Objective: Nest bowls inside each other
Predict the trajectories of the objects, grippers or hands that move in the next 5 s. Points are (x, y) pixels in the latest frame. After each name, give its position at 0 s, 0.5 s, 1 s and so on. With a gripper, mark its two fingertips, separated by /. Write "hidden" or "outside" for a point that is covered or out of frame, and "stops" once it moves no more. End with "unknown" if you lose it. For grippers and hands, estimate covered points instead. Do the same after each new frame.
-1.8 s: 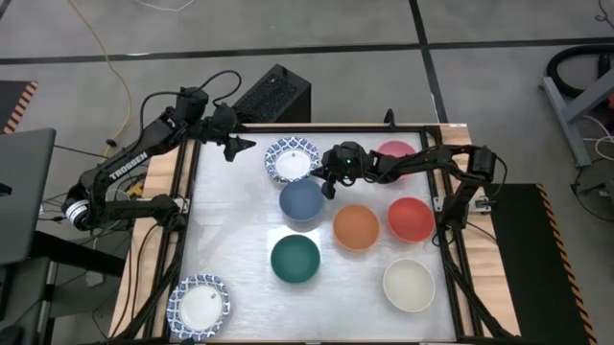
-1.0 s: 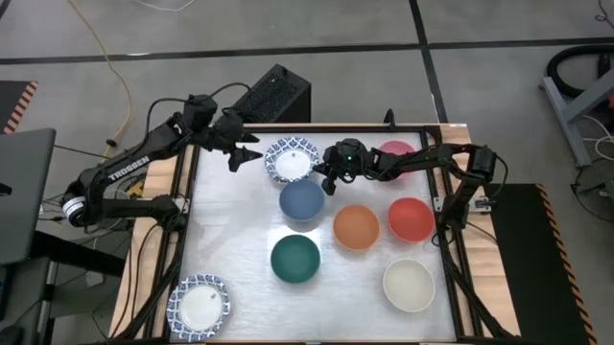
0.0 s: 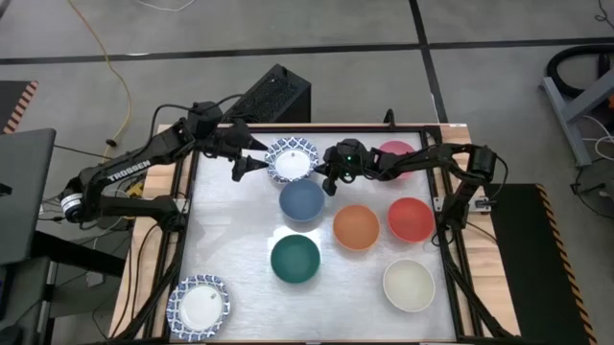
blue patterned paper plate: (199, 308) (199, 308) (199, 308) (199, 308) (199, 308) (199, 308) (199, 308) (199, 304) (210, 292) (228, 266) (242, 225)
robot's left gripper: (268, 147)/(269, 162) (268, 147)/(269, 162) (267, 147)/(269, 162) (247, 186)/(245, 204) (215, 233)/(214, 250) (213, 257)/(210, 275) (212, 265)/(207, 282) (211, 269)/(208, 279) (217, 269)/(217, 269) (234, 240)/(234, 240) (234, 208)/(234, 208)
robot's right gripper: (313, 169)/(313, 169) (312, 171)/(312, 171) (313, 170)/(313, 169) (317, 176)/(317, 175) (320, 181)/(320, 180) (319, 182)/(319, 181) (319, 184)/(319, 183) (319, 184)/(319, 183) (319, 184)/(319, 183) (319, 184)/(319, 183) (318, 190)/(318, 189)

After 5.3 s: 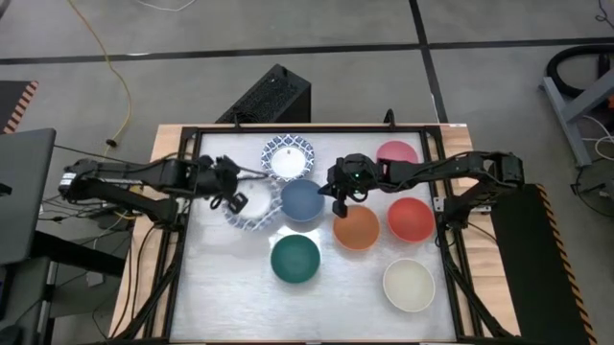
blue patterned paper plate: (251, 200) (277, 169) (280, 147) (279, 146) (278, 142) (282, 140) (285, 142) (286, 144) (289, 140) (292, 141) (292, 148)
robot's left gripper: (239, 182)/(239, 182) (258, 150)/(258, 150) (259, 130)/(259, 130) (255, 124)/(255, 124) (257, 124)/(257, 124) (259, 123)/(259, 123) (264, 124)/(264, 124) (265, 126)/(266, 127) (253, 123)/(260, 136) (245, 124)/(254, 136) (234, 118)/(244, 131)
robot's right gripper: (317, 191)/(317, 190) (316, 164)/(316, 163) (313, 156)/(316, 153) (308, 162)/(311, 154) (310, 143)/(316, 133) (309, 140)/(315, 130) (305, 143)/(309, 136) (309, 141)/(309, 140) (316, 136)/(316, 136) (306, 135)/(306, 135) (309, 141)/(309, 141)

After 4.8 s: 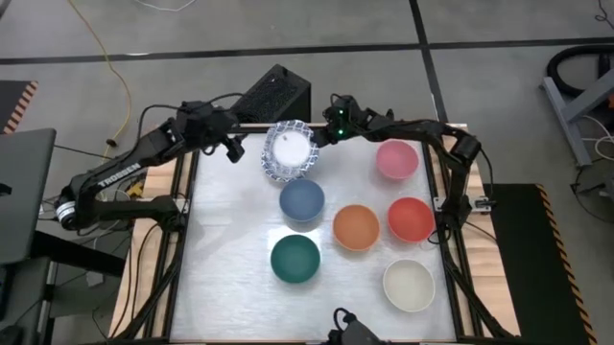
blue patterned paper plate: (292, 147) (292, 150) (290, 147) (288, 143) (287, 152) (290, 156) stops
robot's left gripper: (238, 120)/(248, 132) (237, 122)/(246, 134) (237, 122)/(246, 135) (238, 122)/(247, 135) (239, 124)/(248, 136) (240, 125)/(248, 137) (241, 126)/(249, 139) (241, 131)/(248, 144) (242, 140)/(248, 153) (242, 140)/(248, 153) (234, 139)/(241, 150)
robot's right gripper: (309, 139)/(309, 139) (308, 142)/(309, 142) (307, 141)/(308, 141) (305, 135)/(305, 135) (300, 140)/(300, 140) (305, 145)/(305, 145) (302, 148)/(306, 144) (312, 142)/(317, 138) (370, 138)/(377, 132) (374, 164)/(380, 157) (377, 168)/(383, 162)

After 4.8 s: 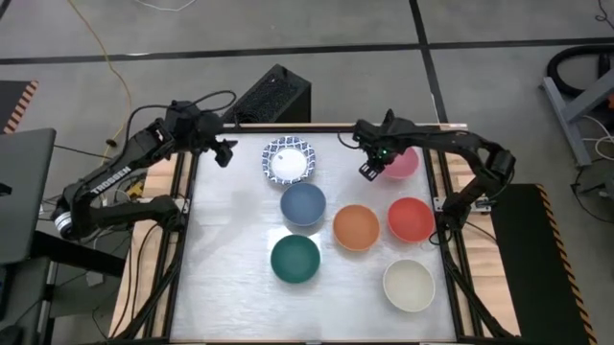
pink bowl: (396, 160) (389, 153) (383, 146) (353, 143) (309, 141) (291, 144) (290, 151) stops
robot's left gripper: (228, 130)/(237, 141) (233, 154)/(241, 162) (235, 173)/(241, 179) (245, 186)/(248, 195) (250, 201)/(248, 213) stops
robot's right gripper: (376, 167)/(382, 160) (378, 171)/(384, 165) (375, 165)/(376, 165) (325, 144)/(325, 144) (295, 161)/(295, 161) (292, 170)/(292, 170) (293, 173)/(293, 169) (303, 175)/(300, 163) (306, 180)/(309, 169) (313, 186)/(316, 175) (316, 193)/(319, 184)

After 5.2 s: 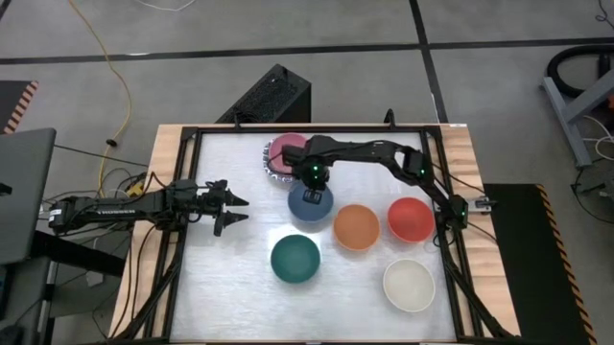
blue bowl: (311, 200) (298, 164) (291, 139) (291, 135) (292, 142) (291, 149) stops
robot's right gripper: (319, 189)/(320, 186) (311, 166)/(311, 166) (299, 129)/(299, 128) (302, 133)/(303, 132) (302, 137)/(303, 137) (301, 140)/(302, 138) (297, 139)/(303, 133) (334, 139)/(341, 132) (380, 165)/(388, 157) (399, 205)/(407, 199) (399, 209)/(406, 203)

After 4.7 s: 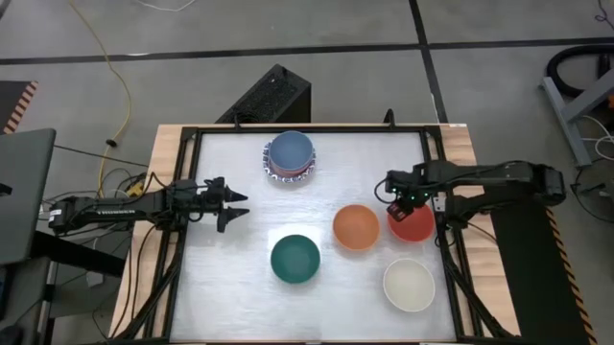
red bowl: (411, 219) (410, 218) (409, 217) (409, 217) (407, 221) (406, 225) (405, 229) (405, 229) (403, 227) (384, 200) (353, 152)
orange bowl: (356, 227) (356, 227) (356, 227) (356, 227) (356, 227) (356, 227) (356, 227) (356, 227) (351, 227) (345, 226) (342, 225)
robot's right gripper: (400, 209)/(408, 203) (395, 201)/(402, 194) (397, 194)/(403, 186) (401, 195)/(406, 186) (405, 199)/(407, 196) (402, 188)/(402, 188) (398, 191)/(401, 185) (401, 210)/(409, 198) (407, 212)/(410, 206) (400, 197)/(400, 197) (373, 141)/(373, 141)

